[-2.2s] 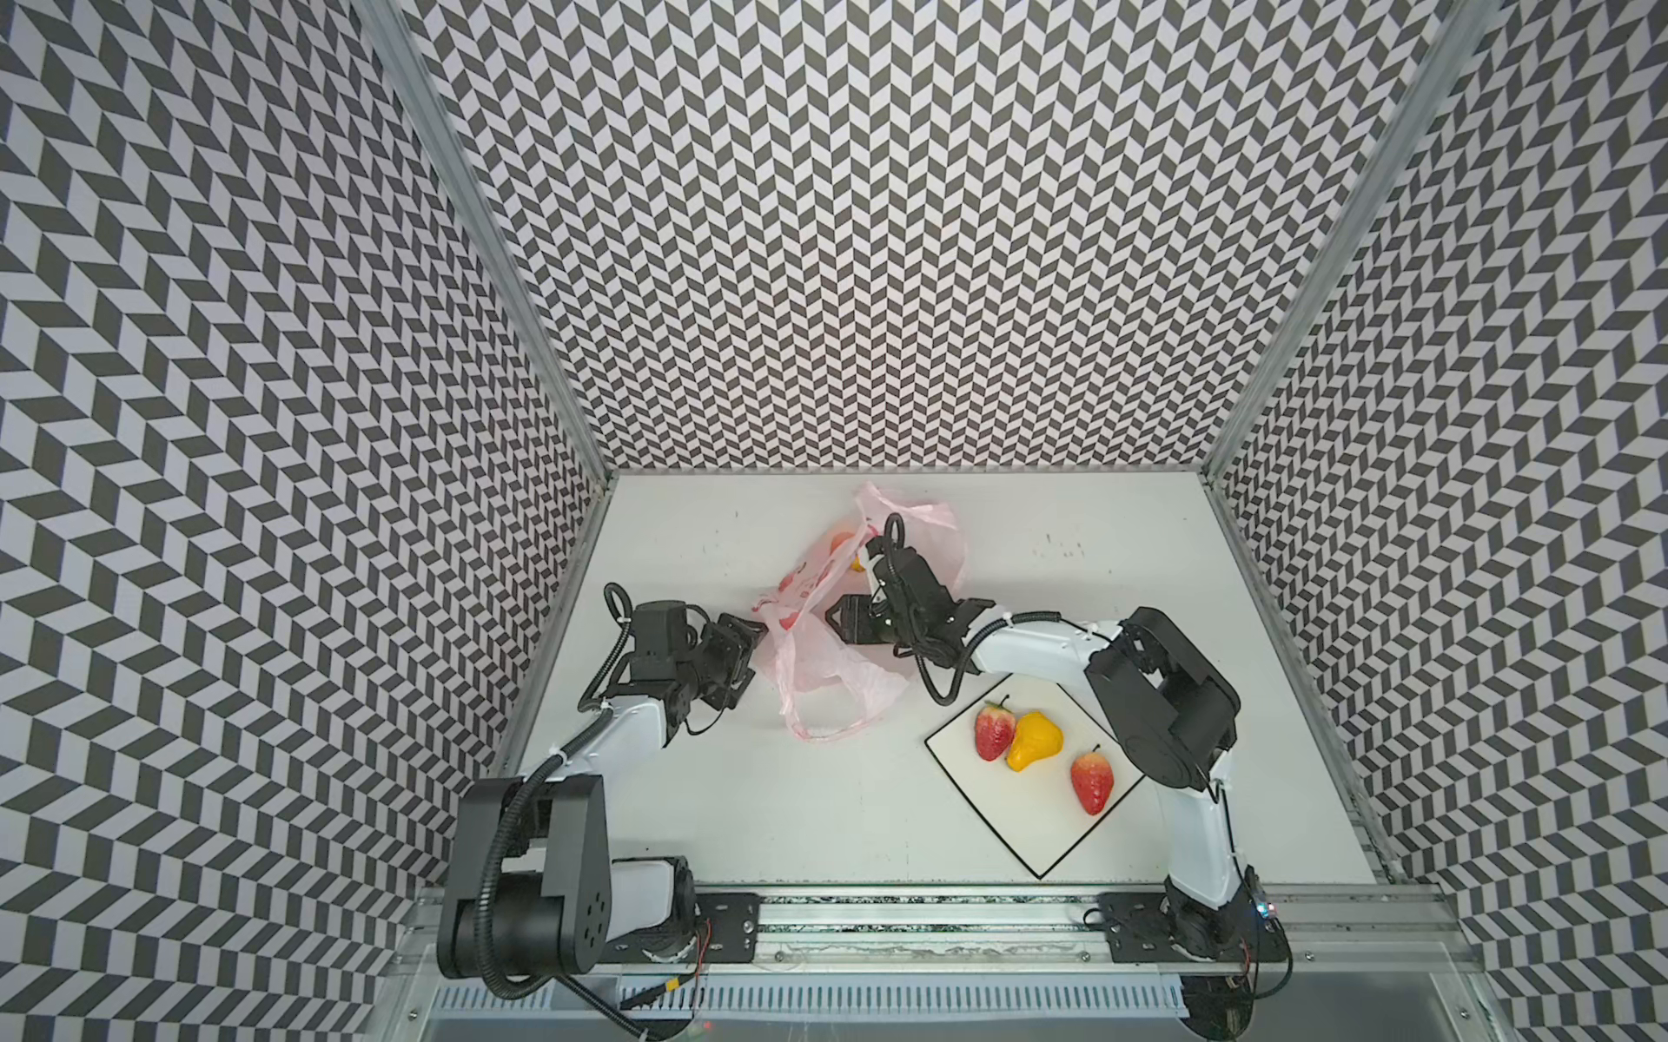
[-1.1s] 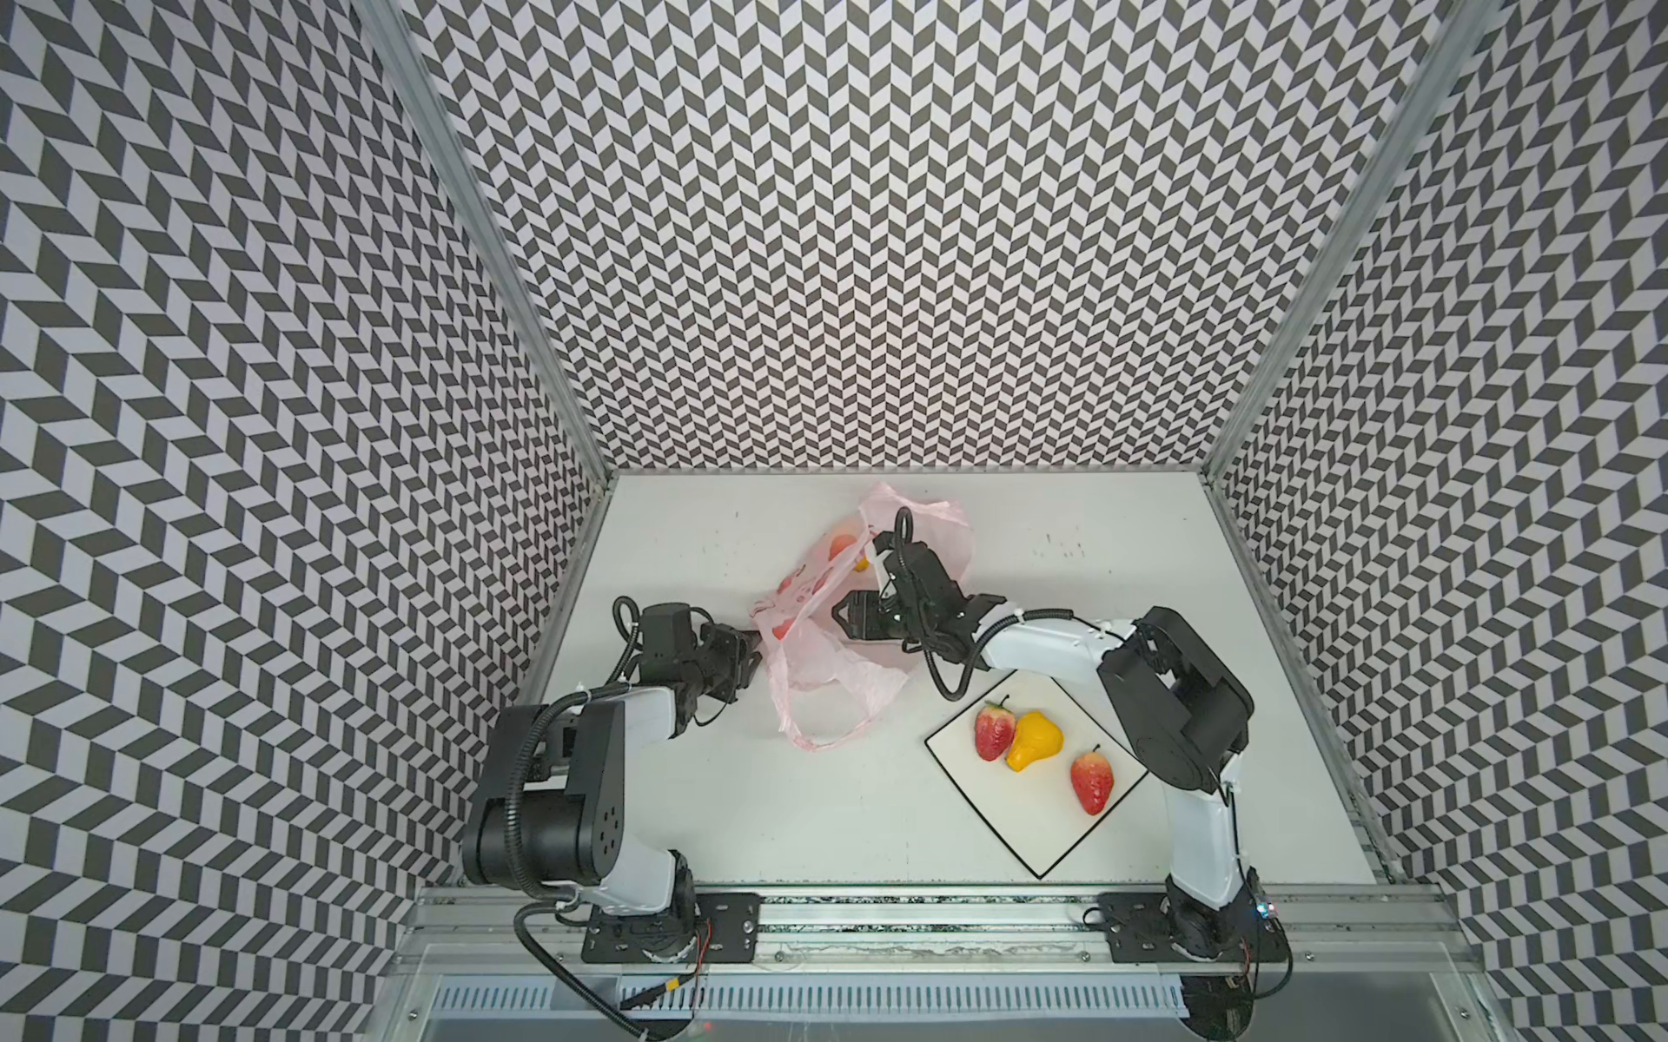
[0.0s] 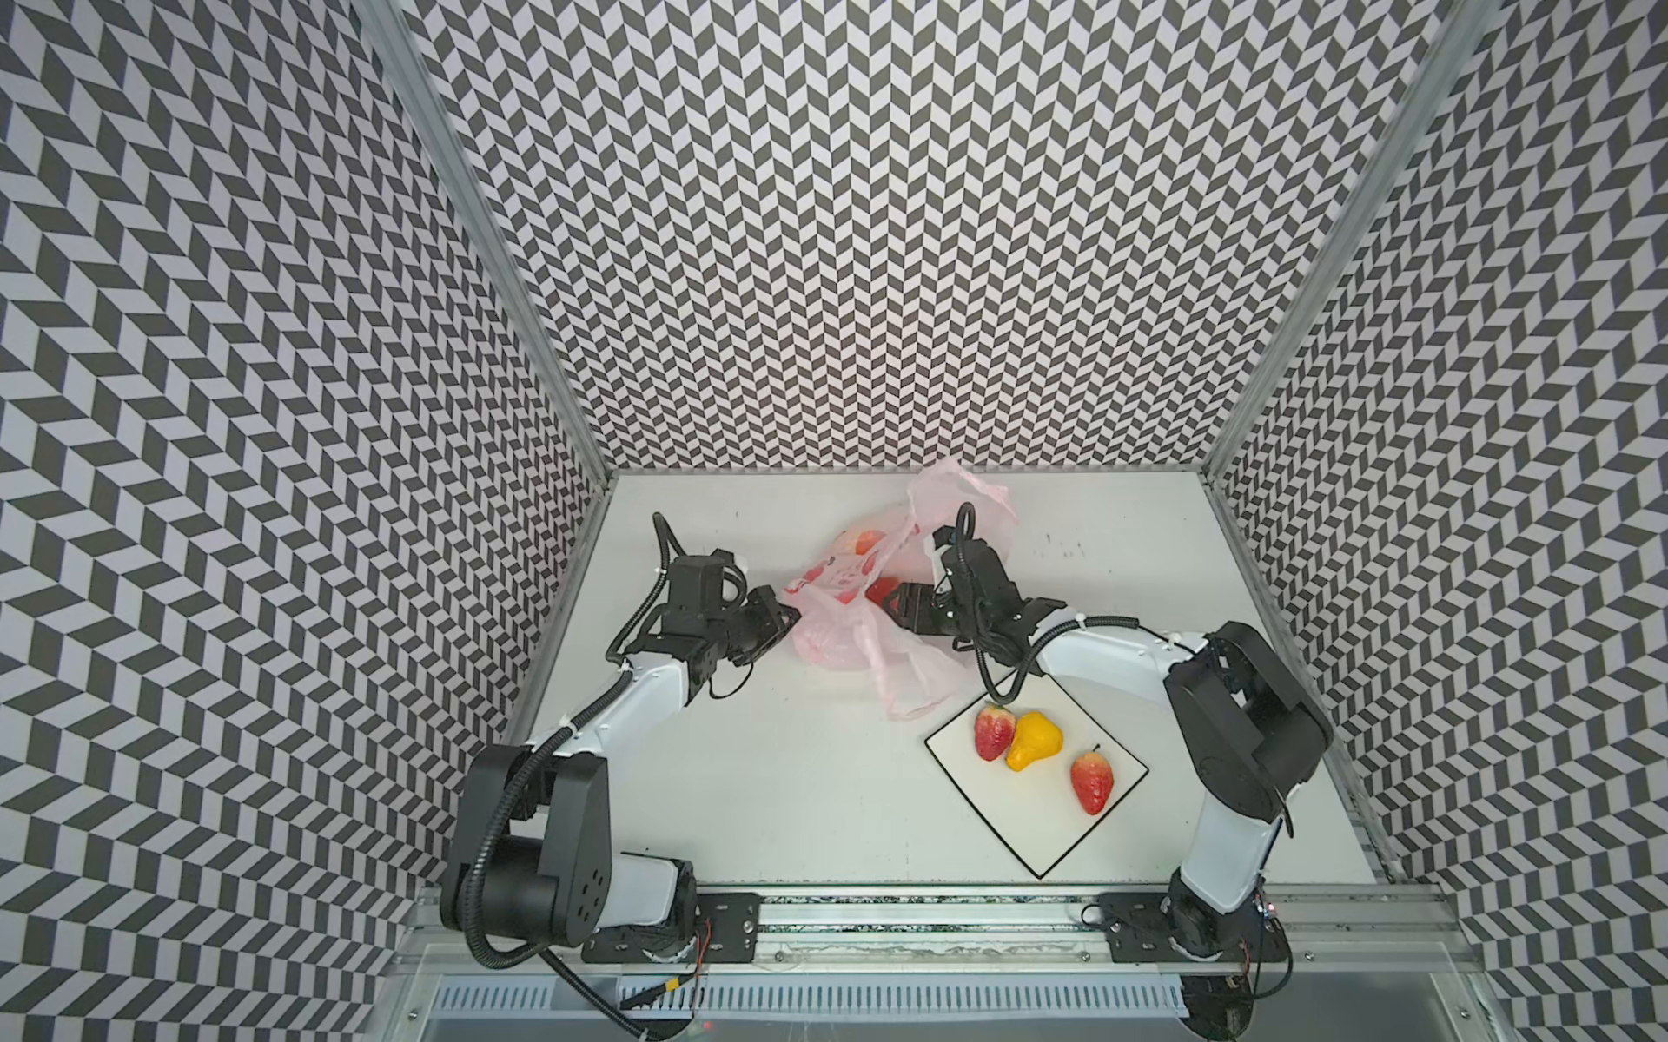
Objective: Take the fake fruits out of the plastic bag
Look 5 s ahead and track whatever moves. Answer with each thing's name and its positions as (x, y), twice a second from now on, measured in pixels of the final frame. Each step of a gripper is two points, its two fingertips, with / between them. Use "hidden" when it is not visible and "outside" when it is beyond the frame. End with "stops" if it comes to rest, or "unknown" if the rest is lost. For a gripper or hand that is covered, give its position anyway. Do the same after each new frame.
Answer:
red fake strawberry: (886, 594) (881, 589) (884, 589) (890, 591) (902, 612) (932, 674) (962, 736) (1021, 778) (1048, 797) stops
robot's left gripper: (799, 614)/(799, 614) (786, 645)/(786, 645) (803, 649)/(803, 648) (804, 650)/(804, 650) (794, 639)/(794, 638) stops
robot's right gripper: (884, 601)/(919, 602) (878, 572)/(916, 576) (876, 563)/(915, 573) (878, 561)/(915, 570) (886, 570)/(912, 574) (886, 590)/(909, 584) (935, 719)/(958, 702) (1008, 774)/(1037, 769) (1024, 778)/(1065, 776) (1022, 763)/(1073, 764) (1008, 699)/(1050, 690)

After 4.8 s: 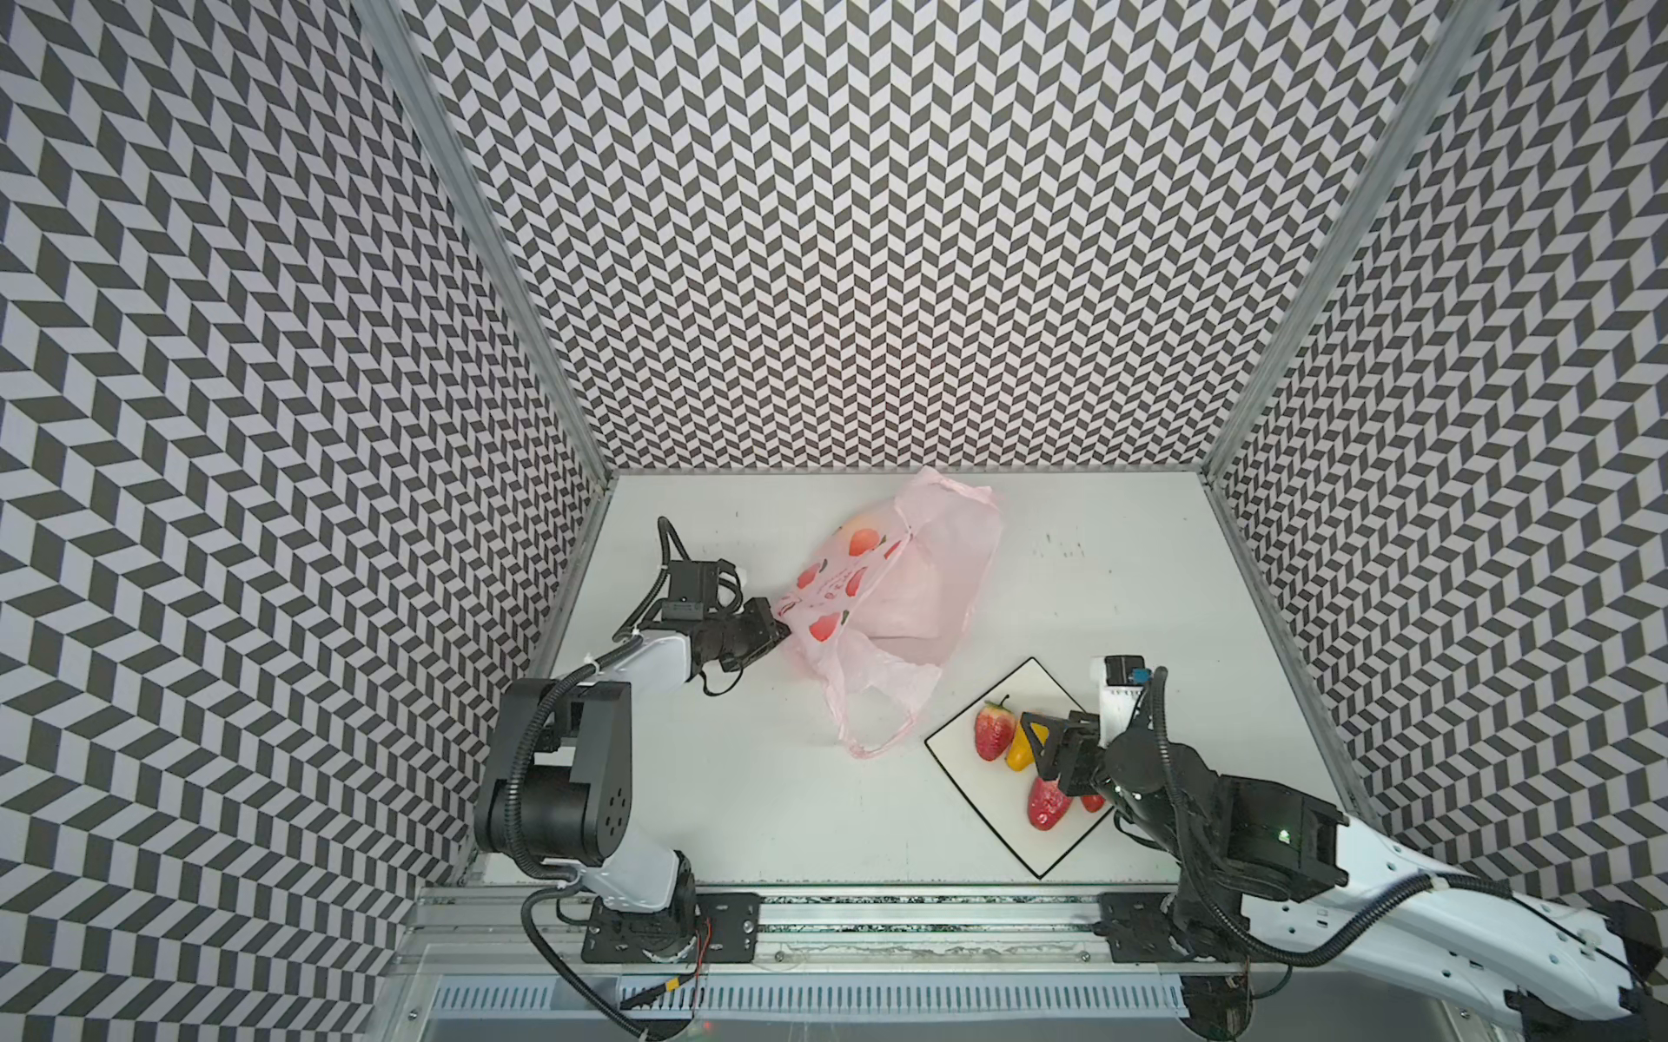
robot's left gripper: (788, 631)/(789, 630) (790, 630)/(790, 629) (791, 628)/(791, 627) (761, 623)/(796, 602) (795, 565)/(850, 563) (830, 601)/(879, 613) (840, 596)/(881, 609) (849, 610)/(877, 621) (860, 587)/(861, 587) (859, 587)/(860, 587) (875, 560)/(876, 560)
robot's right gripper: (1022, 719)/(1066, 717) (937, 675)/(974, 659) (894, 602)/(920, 597) (880, 585)/(904, 585) (864, 597)/(892, 601) (863, 593)/(891, 600) (881, 583)/(910, 594) (886, 578)/(917, 591) (885, 584)/(915, 598) (869, 551)/(899, 575) (848, 561)/(882, 589)

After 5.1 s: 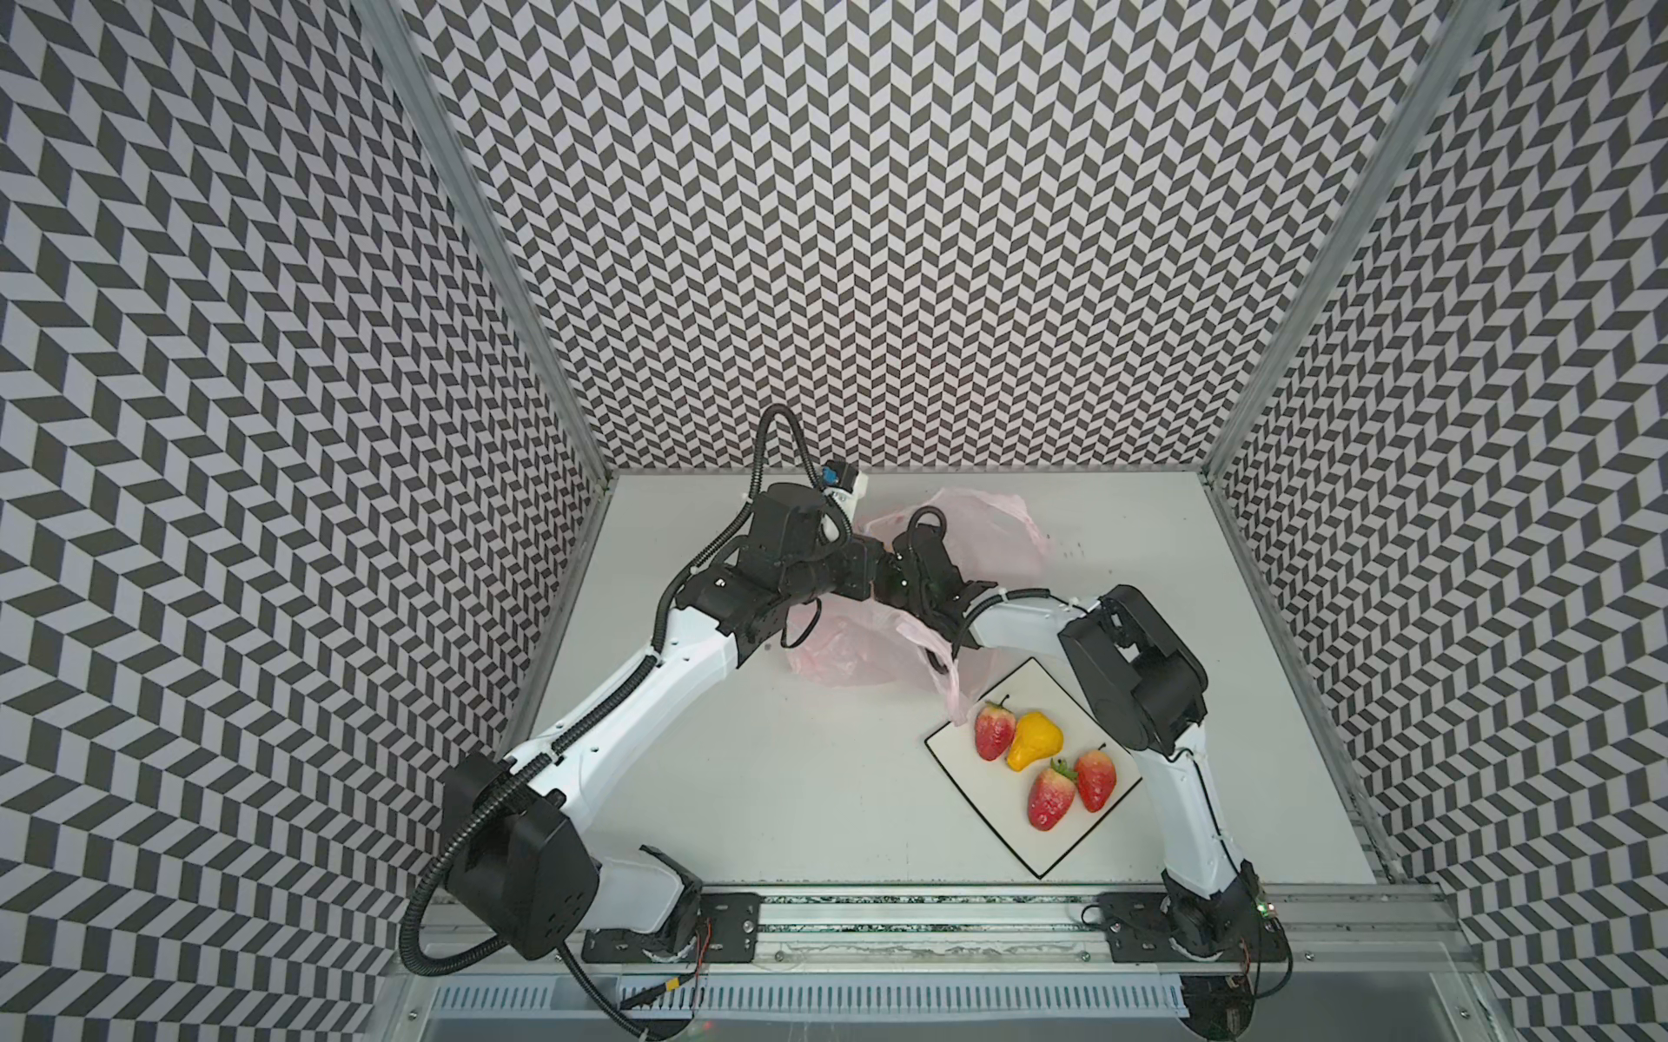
pink plastic bag: (910, 594) (910, 617) (899, 646) (899, 646) (897, 643) (894, 638) stops
small orange-red fake cherry: hidden hidden (899, 617) hidden hidden hidden (899, 599) (942, 688) (970, 745) hidden hidden
robot's left gripper: (883, 547)/(883, 547) (902, 564)/(902, 564) (860, 630)/(861, 631) (861, 628)/(862, 629) (860, 624)/(860, 625) (851, 619)/(852, 619) stops
robot's right gripper: (844, 562)/(879, 591) (861, 580)/(899, 605) (883, 583)/(920, 605) (874, 597)/(908, 608) (868, 617)/(897, 617) (875, 613)/(895, 612) (889, 598)/(909, 595) (922, 679)/(943, 667) (974, 767)/(998, 757) (979, 780)/(1015, 767) (971, 773)/(1025, 755)

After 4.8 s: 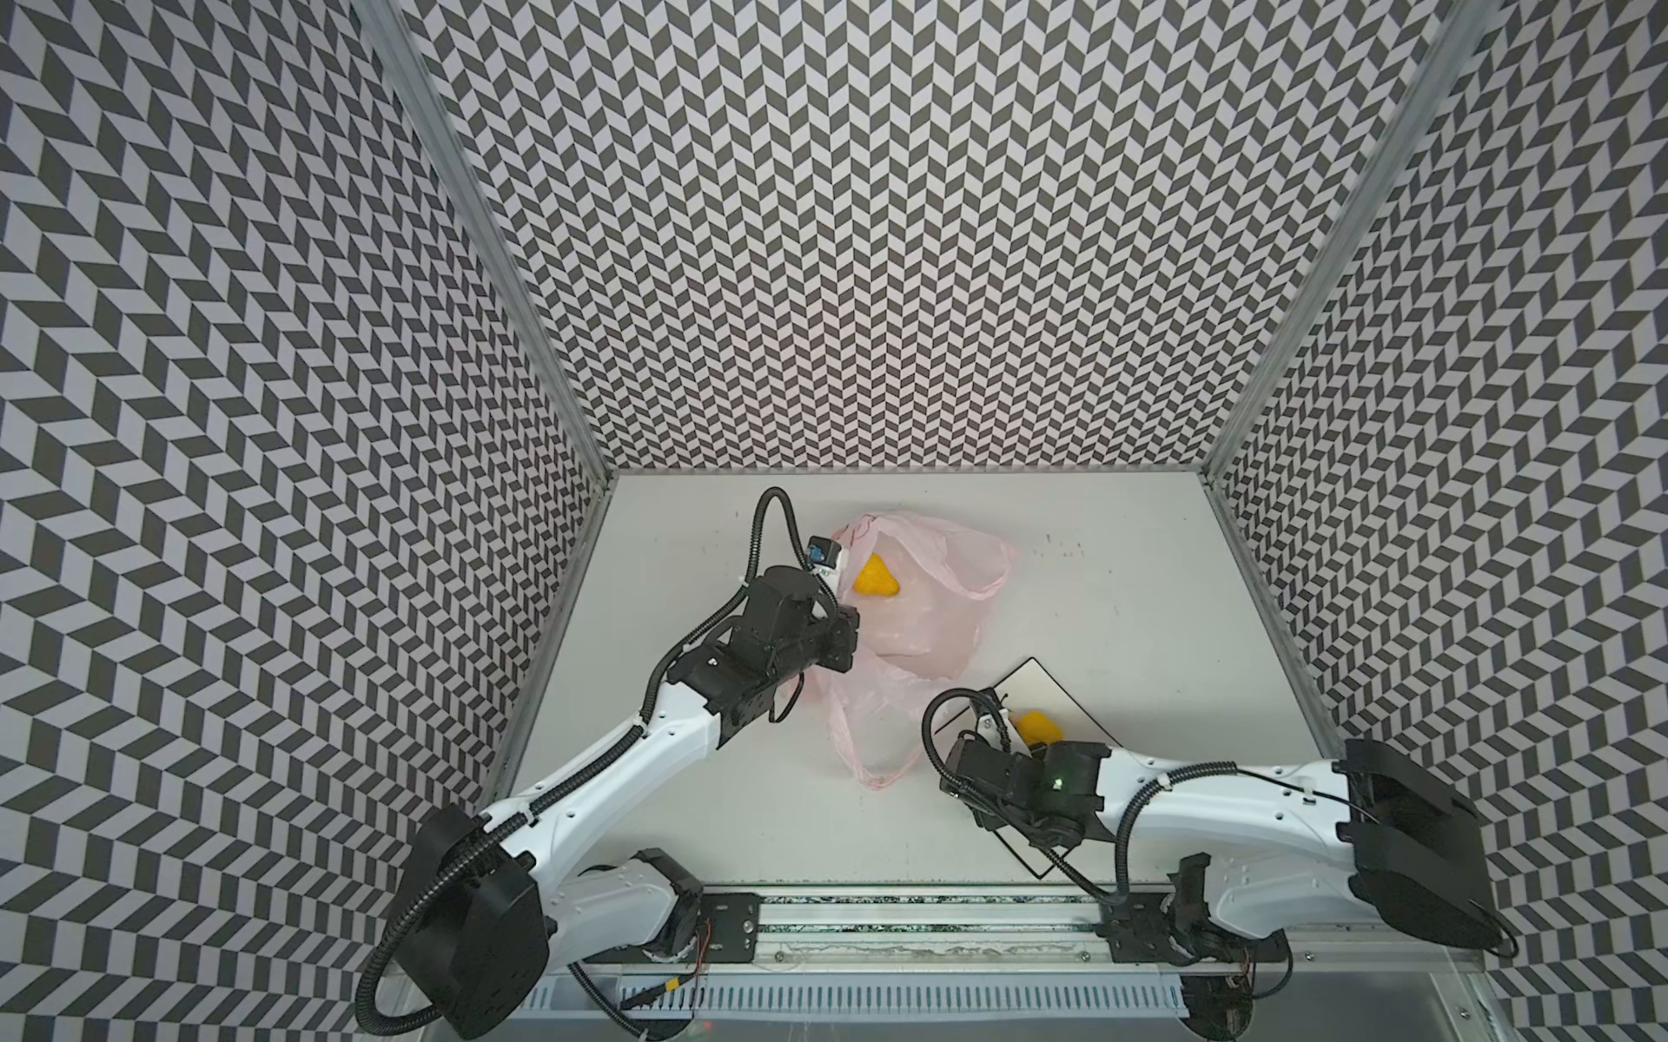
pink plastic bag: (904, 630) (906, 629) (910, 628) (910, 623) (912, 612) (923, 617) (903, 632) (883, 644) (875, 653) stops
robot's left gripper: (853, 611)/(854, 611) (855, 605)/(856, 606) (857, 604)/(857, 604) (860, 602)/(860, 603) (880, 584)/(880, 584) (926, 583)/(926, 584) (897, 630)/(897, 631) (871, 656)/(871, 656) stops
robot's right gripper: (975, 782)/(1022, 765) (971, 758)/(1026, 736) (918, 669)/(953, 655) (875, 594)/(909, 596) (854, 565)/(899, 574) (852, 548)/(896, 561) (870, 574)/(911, 586) (854, 583)/(899, 590) (831, 609)/(881, 605) (814, 615)/(857, 606) (824, 618)/(849, 613)

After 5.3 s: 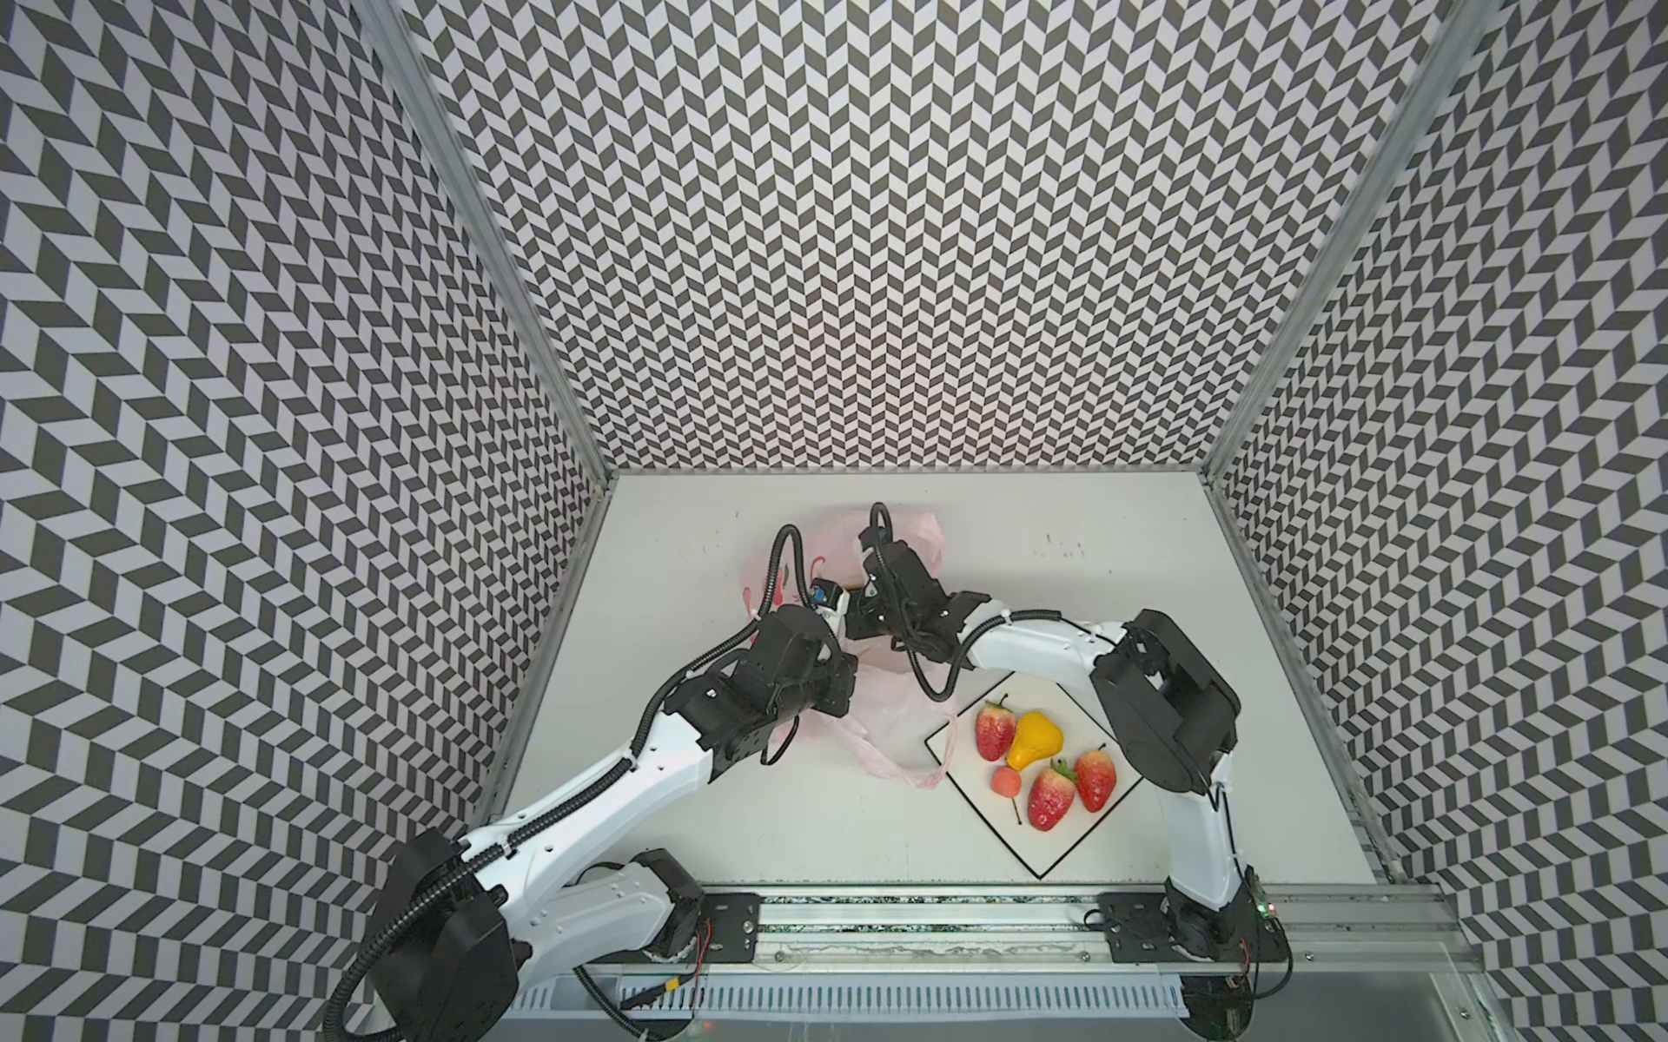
pink plastic bag: (855, 638) (863, 638) (875, 635) (884, 622) (884, 615) (884, 615) (884, 615) (879, 615) (870, 615) stops
plump yellow fake pear: hidden (868, 586) (915, 631) (984, 683) (1066, 690) (1042, 683) (1025, 685) (1011, 680) stops
robot's left gripper: (847, 659)/(848, 659) (836, 654)/(837, 654) (829, 641)/(830, 642) (830, 622)/(831, 622) (834, 621)/(835, 621) (838, 622)/(839, 622) (833, 618)/(846, 621) (808, 599)/(870, 612) (696, 532)/(773, 521) (620, 647)/(685, 621) (652, 625)/(716, 612)
robot's right gripper: (833, 603)/(859, 598) (848, 592)/(874, 589) (894, 645)/(915, 632) (971, 700)/(996, 690) (1055, 690)/(1086, 700) (1020, 687)/(1048, 694) (1014, 695)/(1067, 705) (1069, 625)/(1135, 643) (1155, 567)/(1222, 600) (1119, 600)/(1186, 615) (1115, 598)/(1182, 610)

